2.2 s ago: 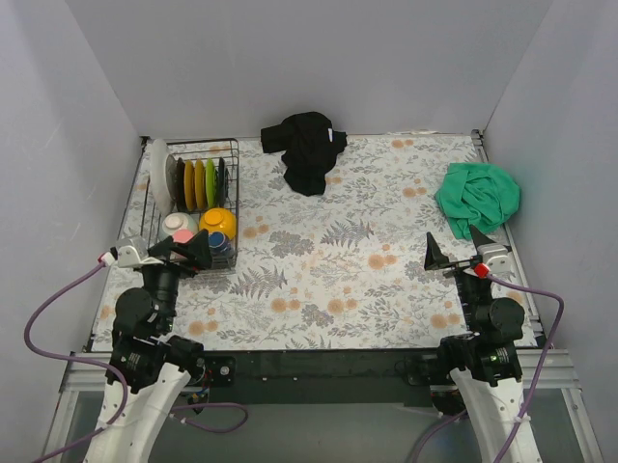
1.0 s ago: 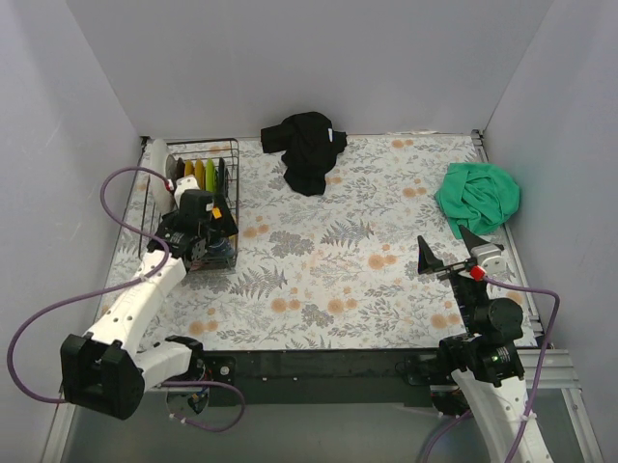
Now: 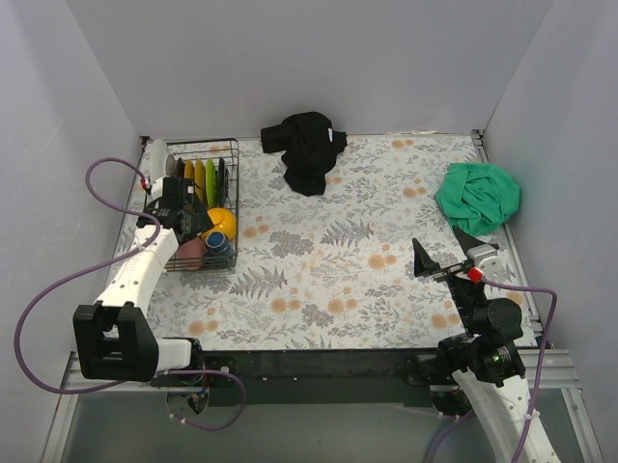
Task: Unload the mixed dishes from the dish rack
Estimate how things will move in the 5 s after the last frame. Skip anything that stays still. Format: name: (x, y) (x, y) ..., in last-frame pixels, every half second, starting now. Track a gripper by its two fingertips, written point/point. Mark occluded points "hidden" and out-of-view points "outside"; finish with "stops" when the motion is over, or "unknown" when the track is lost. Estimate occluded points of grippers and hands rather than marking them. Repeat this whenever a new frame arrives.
pink cup: (189, 250) (189, 250) (190, 245) (203, 225) (233, 208) (274, 219) (291, 221) (300, 222) (308, 218) (331, 209) (380, 196)
robot's left gripper: (169, 245)/(201, 228) (173, 253)/(203, 238) (177, 251)/(199, 239) (174, 228)/(197, 215) (218, 212)/(236, 203) (267, 226)/(277, 219) (281, 226)/(287, 218) (295, 229)/(299, 222) (288, 233)/(297, 224) (233, 214)/(261, 209) (207, 229)/(241, 222)
robot's right gripper: (414, 237)/(451, 225) (414, 237)/(451, 225) (414, 237)/(451, 225) (402, 240)/(436, 224) (362, 253)/(383, 235) (332, 250)/(344, 233) (321, 237)/(328, 221) (309, 231)/(311, 222) (309, 231)/(309, 231) (327, 207)/(327, 207) (380, 201)/(381, 200)

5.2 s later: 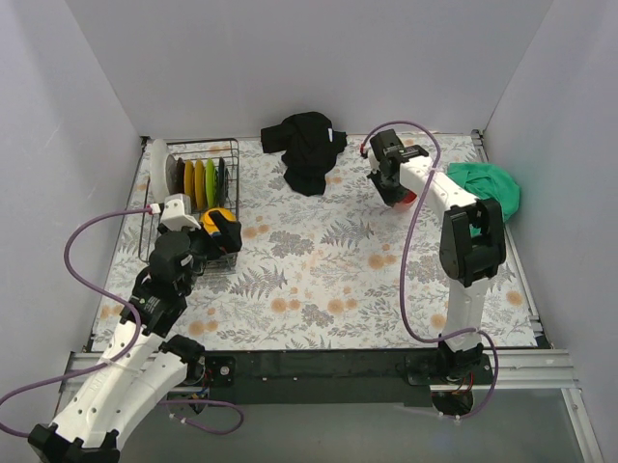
pink cup: (401, 191) (410, 191) (412, 191) stops
robot's left gripper: (206, 229)/(239, 222) (207, 230)/(240, 224) (207, 231)/(241, 224) (210, 234)/(243, 227) (201, 243)/(236, 232) (193, 249)/(226, 235) (200, 248)/(231, 235) (203, 250)/(230, 239) (201, 250)/(226, 239) stops
robot's right gripper: (393, 204)/(394, 204) (404, 200)/(405, 200) (395, 201)/(411, 194) (392, 180)/(422, 171) (386, 202)/(417, 194) (373, 229)/(399, 219) (371, 231)/(396, 220) (370, 233)/(395, 222) stops

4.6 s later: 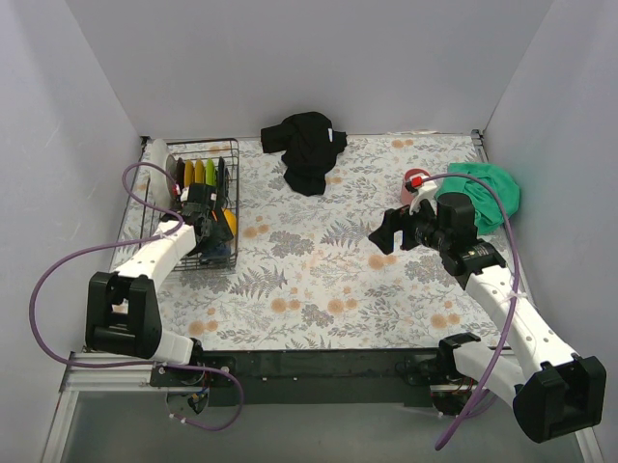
dark blue mug: (216, 246) (215, 244) (214, 235) (221, 226) (236, 221) (254, 222) (264, 223) (271, 227) (289, 224) (350, 214) (399, 213)
robot's left gripper: (202, 249)/(225, 240) (199, 246)/(222, 236) (195, 234)/(218, 223) (202, 225)/(224, 212) (224, 217)/(242, 204) (248, 223)/(260, 208) (261, 226)/(269, 211) (264, 227)/(269, 212) (218, 211)/(242, 197) (193, 227)/(225, 214) (189, 229)/(224, 217)
robot's right gripper: (370, 235)/(394, 224) (368, 236)/(391, 225) (355, 241)/(375, 229) (311, 255)/(322, 239) (288, 245)/(294, 229) (276, 234)/(278, 218) (268, 234)/(267, 223) (268, 232)/(268, 231) (290, 232)/(291, 231) (349, 218)/(351, 217) (409, 219)/(410, 219)

